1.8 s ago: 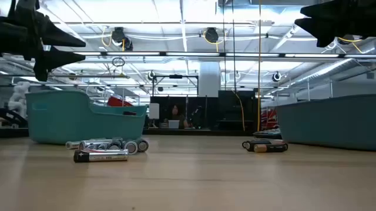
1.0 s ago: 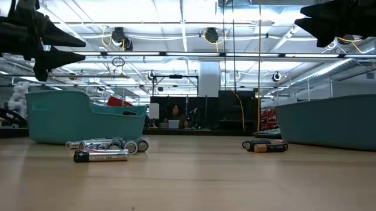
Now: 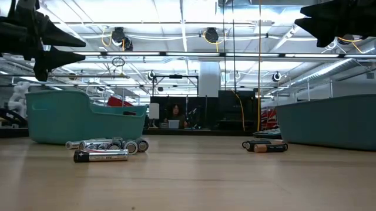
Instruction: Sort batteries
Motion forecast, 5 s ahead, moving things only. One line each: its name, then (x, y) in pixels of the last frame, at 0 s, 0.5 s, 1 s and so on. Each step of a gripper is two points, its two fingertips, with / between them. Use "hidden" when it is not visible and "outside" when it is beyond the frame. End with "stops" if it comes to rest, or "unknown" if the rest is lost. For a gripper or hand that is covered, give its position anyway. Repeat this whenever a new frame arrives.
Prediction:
robot's left gripper: (85, 56)/(85, 44) (85, 56)/(85, 44) (85, 56)/(85, 44) (85, 56)/(86, 45) (81, 59)/(85, 48) (85, 36)/(86, 24) (94, 0)/outside outside outside (134, 11)/(140, 3) (135, 17)/(139, 9)
robot's right gripper: (299, 10)/(294, 20) (299, 7)/(295, 17) (299, 8)/(294, 21) (293, 20)/(290, 31) (286, 21)/(285, 29) (277, 33)/(277, 38) (270, 46)/(269, 50) (254, 55)/(251, 56) (272, 36)/(257, 38) (289, 99)/(266, 98) (285, 129)/(260, 125)

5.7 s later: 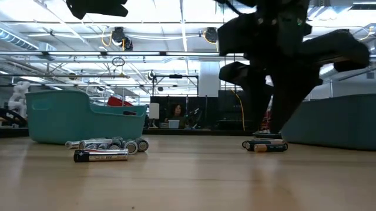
black and copper AAA battery: (271, 148) (267, 147) (264, 147) (262, 147) (261, 137) (259, 110) (299, 89) hidden hidden hidden hidden
black and copper AA battery: (258, 145) (253, 145) (247, 144) (243, 144) stops
black and copper AAA battery: (271, 145) (272, 146) (272, 146) (273, 146) (275, 145) (282, 144) (289, 143) (294, 142) stops
black and copper battery: (269, 143) (269, 143) (270, 143) (271, 142) (274, 142) (280, 142) (287, 141) (291, 141) stops
robot's left gripper: (128, 11)/outside (128, 12)/outside (128, 12)/(127, 0) (128, 13)/(127, 0) (128, 13)/(127, 1) (127, 16)/(126, 4) (127, 17)/(126, 5) (131, 22)/(131, 11) (135, 27)/(136, 17) (134, 27)/(133, 17) (132, 30)/(131, 20)
robot's right gripper: (272, 132)/(256, 129) (277, 148)/(261, 142) (264, 149)/(251, 143) (266, 154)/(253, 149) (272, 160)/(271, 160) (259, 118)/(258, 118) (301, 84)/(300, 84) (328, 98)/(319, 97) (283, 89)/(273, 90) (294, 124)/(284, 123) (291, 129)/(284, 128)

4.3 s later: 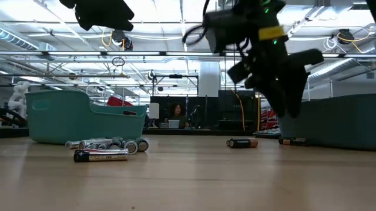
black and copper AAA battery: (294, 142) (294, 142) (294, 142) (288, 142) (287, 142) (283, 142) (276, 142) stops
black and copper battery: (292, 141) (292, 141) (292, 141) (287, 141) (286, 141) (282, 140) (264, 140) (253, 139) (252, 139) (251, 139) (251, 129)
robot's left gripper: (134, 27)/(134, 16) (132, 30)/(131, 20) (132, 29)/(131, 19) (131, 31)/(129, 20) (128, 35)/(126, 25) (128, 35)/(126, 26) (128, 34)/(127, 25) (128, 34)/(126, 24) (127, 36)/(125, 26) stops
robot's right gripper: (295, 117)/(283, 117) (291, 128)/(285, 128) (308, 136)/(293, 133) (293, 144)/(281, 142) (284, 147)/(275, 145) (287, 153)/(282, 151) (270, 128)/(270, 128) (256, 129)/(247, 126) (248, 133)/(239, 131) (250, 149)/(245, 148) (241, 134)/(240, 133)

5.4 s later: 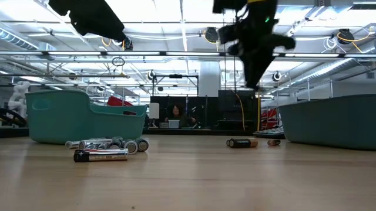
robot's left gripper: (126, 37)/(124, 28) (128, 35)/(126, 25) (133, 26)/(133, 13) (138, 18)/(137, 2) outside outside (166, 9)/outside (140, 29)/(135, 16) (116, 100)/(109, 92) (105, 141)/(100, 144) (98, 162)/(90, 171)
robot's right gripper: (249, 87)/(248, 87) (295, 71)/(294, 71) (309, 87)/(306, 87) (290, 69)/(290, 70) (283, 57)/(282, 59) (280, 57)/(280, 58) (284, 46)/(279, 48) (291, 54)/(281, 57) (271, 55)/(263, 53) (270, 78)/(261, 73) (269, 77)/(261, 73)

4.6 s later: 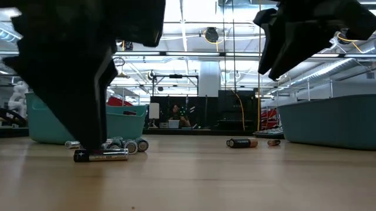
silver AAA battery: (101, 156) (101, 156) (109, 108) (106, 67) (94, 47) hidden hidden hidden hidden hidden hidden
silver AAA battery: (94, 148) hidden hidden (83, 152) stops
robot's left gripper: (101, 146)/(94, 152) (97, 165)/(91, 172) (94, 154)/(94, 154) (112, 53)/(112, 53) (94, 65)/(93, 67) (107, 52)/(106, 41) (68, 105)/(57, 102) (74, 131)/(82, 131) (84, 132)/(99, 131) (71, 133)/(92, 130) (67, 154)/(89, 155)
robot's right gripper: (269, 77)/(261, 73) (269, 77)/(261, 73) (269, 77)/(260, 73) (269, 77)/(260, 73) (268, 76)/(259, 72) (271, 78)/(262, 73) (273, 79)/(264, 75) (273, 79)/(264, 75) (275, 79)/(266, 75) (287, 71)/(275, 67) (315, 64)/(298, 61)

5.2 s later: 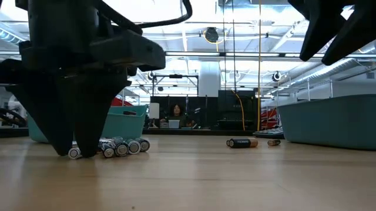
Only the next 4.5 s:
silver AAA battery: (83, 151) (76, 150) (79, 148) (86, 67) hidden hidden hidden hidden hidden hidden
silver AA battery: (97, 145) (97, 145) (97, 145) (99, 145) (99, 145) (99, 145) (99, 145) (98, 145) (90, 146) (88, 146)
robot's left gripper: (68, 157)/(89, 158) (79, 157)/(84, 159) (81, 153)/(81, 153) (94, 58)/(94, 58) (95, 72)/(103, 76) (136, 68)/(150, 56) (106, 127)/(119, 125) (91, 140)/(109, 141) (92, 141)/(110, 142) (73, 139)/(83, 143)
robot's right gripper: (322, 63)/(303, 59) (321, 62)/(302, 59) (320, 61)/(302, 58) (320, 61)/(301, 58) (319, 59)/(300, 56) (321, 61)/(301, 58) (320, 61)/(301, 58) (320, 60)/(301, 57) (325, 59)/(304, 56) (346, 51)/(320, 50)

